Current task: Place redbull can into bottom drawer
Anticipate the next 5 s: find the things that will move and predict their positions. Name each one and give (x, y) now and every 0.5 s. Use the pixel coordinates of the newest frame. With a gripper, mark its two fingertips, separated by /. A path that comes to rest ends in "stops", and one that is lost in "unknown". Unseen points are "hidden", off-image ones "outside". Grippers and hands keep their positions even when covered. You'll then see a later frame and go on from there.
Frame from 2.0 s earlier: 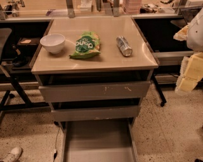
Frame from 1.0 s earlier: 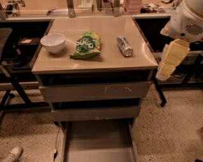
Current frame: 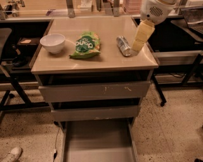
yellow-fingered robot gripper: (133, 54)/(136, 48) (131, 49)/(134, 44) (128, 44)/(132, 40) (125, 47)/(130, 43) (122, 47)/(128, 42) (120, 46)/(127, 41) (117, 47)/(125, 40) (116, 50)/(126, 43) (117, 51)/(126, 44) (120, 51)/(126, 44) (121, 51)/(126, 44)

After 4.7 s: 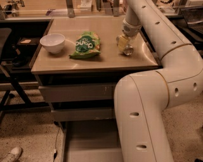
silver and blue Red Bull can: (125, 45) (123, 45) (126, 45) (131, 45) (135, 44) (141, 45) (144, 55) (146, 66) (148, 71) (149, 89) (148, 100)
yellow-fingered robot gripper: (121, 52)/(126, 44) (121, 51)/(126, 45) (125, 50)/(128, 45) (129, 49)/(132, 44) (133, 47)/(136, 44) (139, 48)/(141, 45) (141, 57)/(144, 55) (143, 67)/(145, 65) (145, 71)/(147, 69) (146, 88)/(149, 87) (145, 99)/(148, 99)

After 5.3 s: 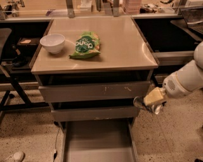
silver and blue Red Bull can: (148, 105) (141, 121) (139, 126) (133, 131) (128, 135) (127, 136) (123, 139) (120, 144) (119, 145) (116, 147) (114, 148)
yellow-fingered robot gripper: (145, 103)/(148, 104) (139, 118)/(142, 119) (137, 123)/(140, 124) (132, 127)/(135, 129) (128, 131)/(131, 133) (127, 132)/(130, 134) (124, 135)/(126, 137) (121, 140)/(123, 142) (120, 140)/(122, 143) (117, 142)/(120, 145) (116, 143)/(118, 146)

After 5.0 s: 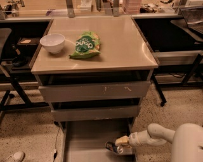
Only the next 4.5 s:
silver and blue Red Bull can: (114, 148) (114, 151) (115, 153) (121, 151) (122, 151) (122, 150) (117, 149) stops
yellow-fingered robot gripper: (116, 143)/(118, 146) (117, 147)/(118, 149) (117, 150)/(117, 152) (117, 151)/(117, 153) (117, 151)/(117, 153) (114, 148)/(120, 156) (113, 143)/(127, 160) (113, 142)/(128, 160) (115, 141)/(129, 159) (120, 140)/(135, 159)

